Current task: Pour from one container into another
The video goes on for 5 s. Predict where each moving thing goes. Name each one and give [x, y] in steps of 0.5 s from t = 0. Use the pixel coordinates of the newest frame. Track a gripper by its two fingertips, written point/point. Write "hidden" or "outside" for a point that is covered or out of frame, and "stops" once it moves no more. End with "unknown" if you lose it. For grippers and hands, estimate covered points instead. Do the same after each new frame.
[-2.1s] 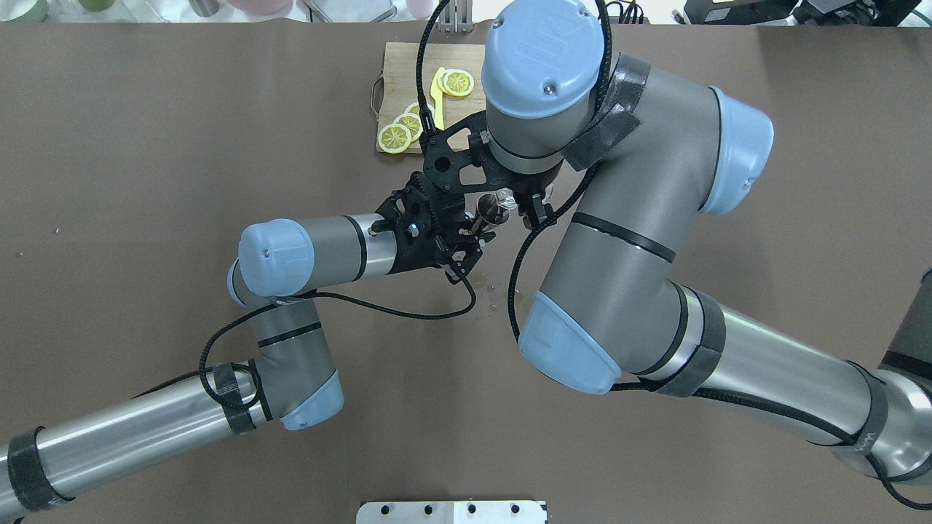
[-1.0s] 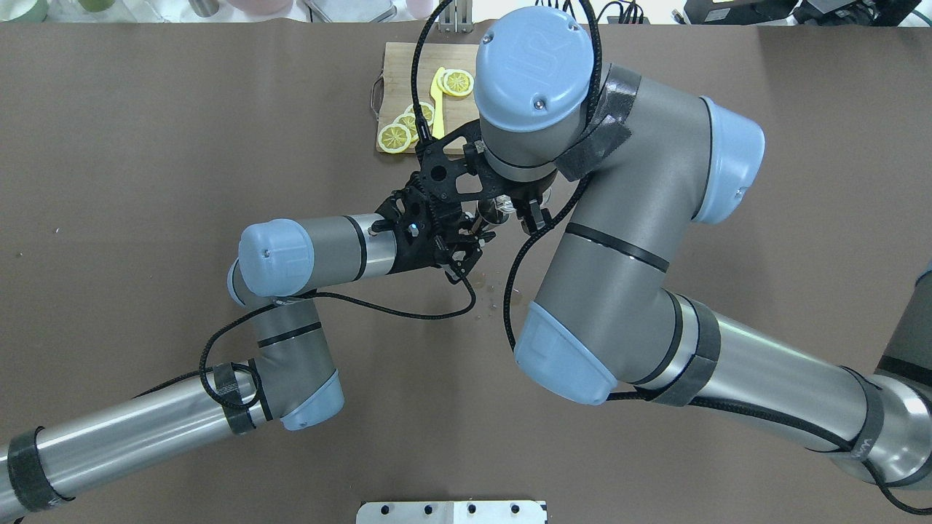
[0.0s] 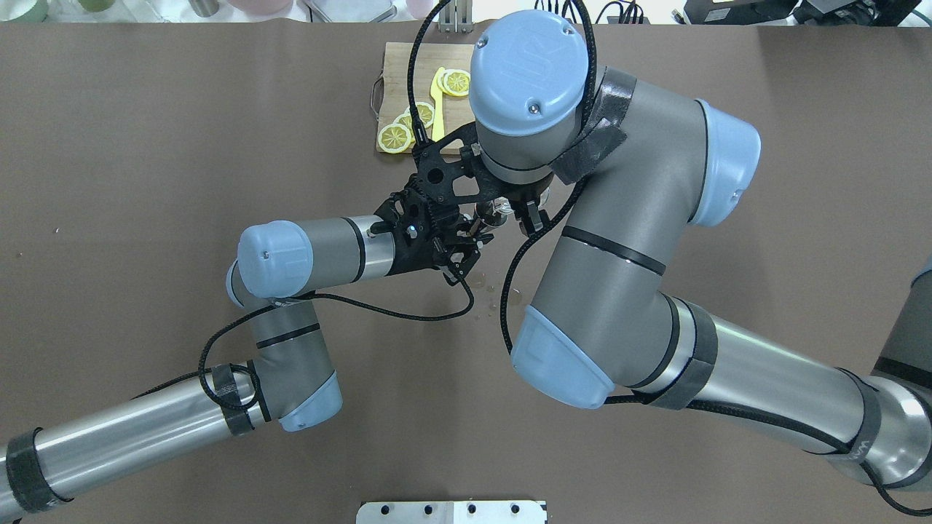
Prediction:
steel jigger: [489, 215] [489, 215] [489, 215] [489, 215] [489, 215] [489, 215] [460, 190] [429, 162] [392, 138] [313, 132] [257, 135]
small clear glass cup: [511, 204] [511, 204] [511, 203] [510, 199] [512, 188] [514, 177] [583, 161] [656, 145] [728, 132] [789, 137] [829, 146]
robot's left gripper: [488, 225]/[493, 237] [487, 225]/[492, 237] [487, 225]/[493, 237] [487, 225]/[492, 237] [486, 226]/[492, 238] [486, 227]/[491, 239] [486, 231]/[491, 243] [464, 196]/[470, 207] [396, 144]/[402, 155] [313, 125]/[320, 135] [258, 146]/[265, 157]
robot's right gripper: [522, 217]/[510, 184] [522, 216]/[509, 184] [520, 215]/[507, 183] [517, 214]/[504, 181] [516, 211]/[503, 178] [526, 192]/[514, 158] [576, 181]/[566, 146] [642, 165]/[634, 131] [714, 160]/[708, 127] [780, 156]/[774, 125] [821, 168]/[815, 140]

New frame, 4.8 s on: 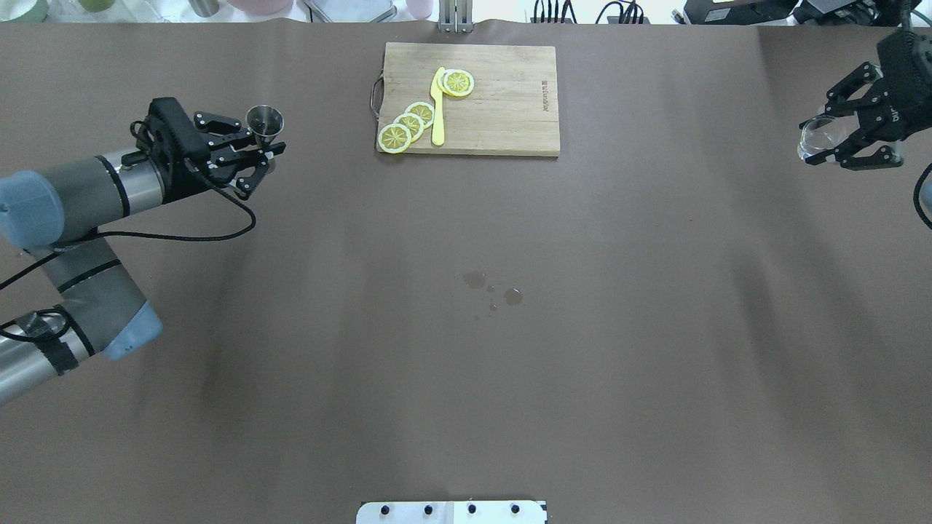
steel jigger: [268, 130] [243, 143] [218, 159] [196, 191] [168, 225] [149, 238] [145, 239] [141, 240] [145, 242] [149, 243] [153, 245]
small clear glass cup: [823, 140] [838, 155] [844, 162] [842, 154] [836, 145] [822, 151] [800, 167] [778, 183] [766, 194] [753, 205] [742, 214]
robot's left gripper: [277, 135]/[285, 146] [252, 150]/[259, 161] [237, 144]/[246, 154] [210, 193]/[222, 201] [171, 223]/[183, 229] [163, 231]/[175, 236] [158, 233]/[169, 238] [155, 234]/[166, 239] [163, 235]/[174, 239] stops
robot's right gripper: [807, 161]/[802, 132] [830, 177]/[824, 149] [832, 183]/[825, 156] [827, 174]/[824, 147] [819, 157]/[820, 130] [803, 164]/[808, 136] [779, 178]/[786, 153] [755, 199]/[763, 175] [751, 215]/[759, 191] [744, 220]/[752, 197] [725, 224]/[733, 201]

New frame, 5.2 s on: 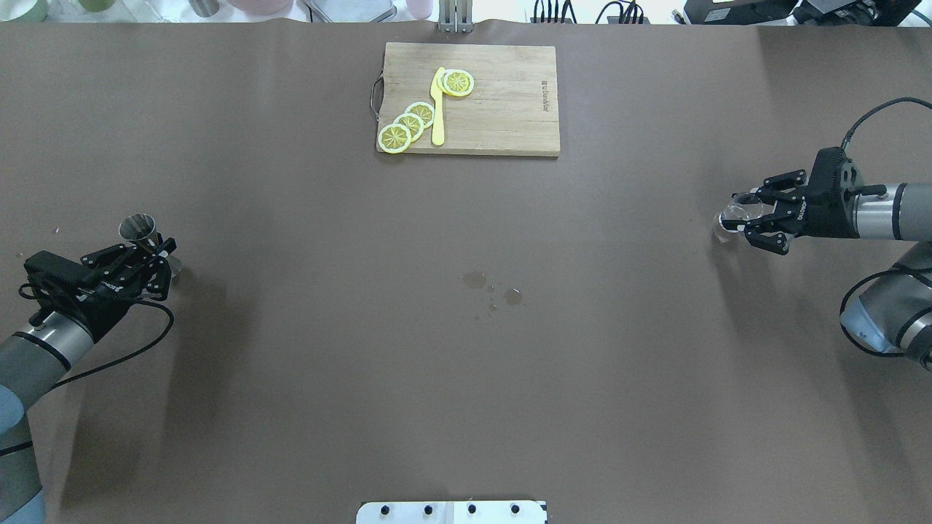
small clear glass cup: [738, 214] [731, 217] stops
robot's left gripper: [165, 236]/[176, 241] [166, 237]/[177, 241] [165, 237]/[182, 243] [162, 236]/[183, 244] [142, 234]/[191, 253] [141, 232]/[190, 252] [119, 237]/[169, 258] [99, 239]/[148, 264] [89, 204]/[147, 228] [68, 140]/[137, 163] [44, 113]/[118, 133]
robot's right gripper: [721, 224]/[729, 201] [716, 224]/[725, 202] [712, 224]/[721, 201] [708, 225]/[718, 203] [707, 231]/[717, 209] [707, 231]/[716, 210] [707, 229]/[717, 207] [709, 239]/[727, 198] [709, 239]/[728, 198] [721, 226]/[740, 183] [767, 213]/[788, 169]

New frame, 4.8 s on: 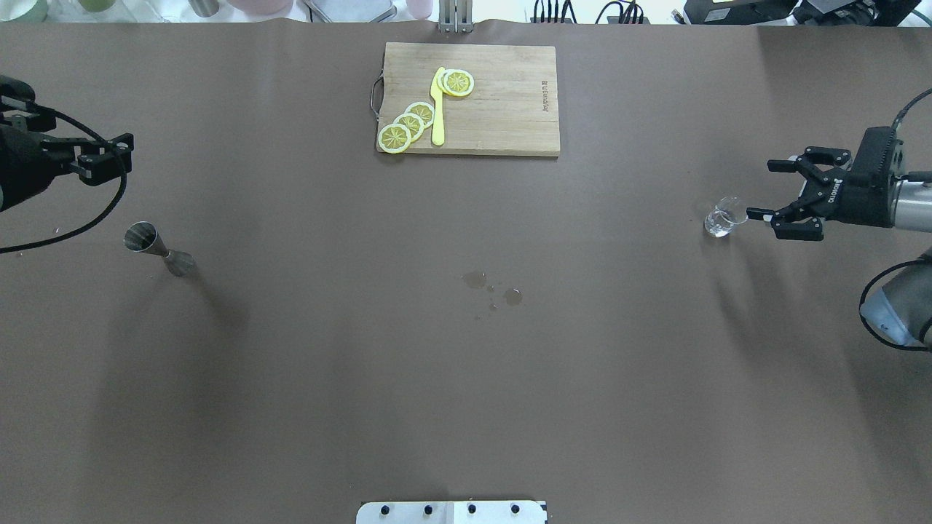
robot's left gripper: [56, 118]/[129, 140] [6, 130]/[83, 144] outside/[58, 194] outside outside outside outside outside outside stops
robot's right gripper: [744, 212]/[763, 169] [791, 209]/[816, 167] [813, 204]/[845, 170] [865, 192]/[907, 170] [908, 203]/outside outside outside outside stops

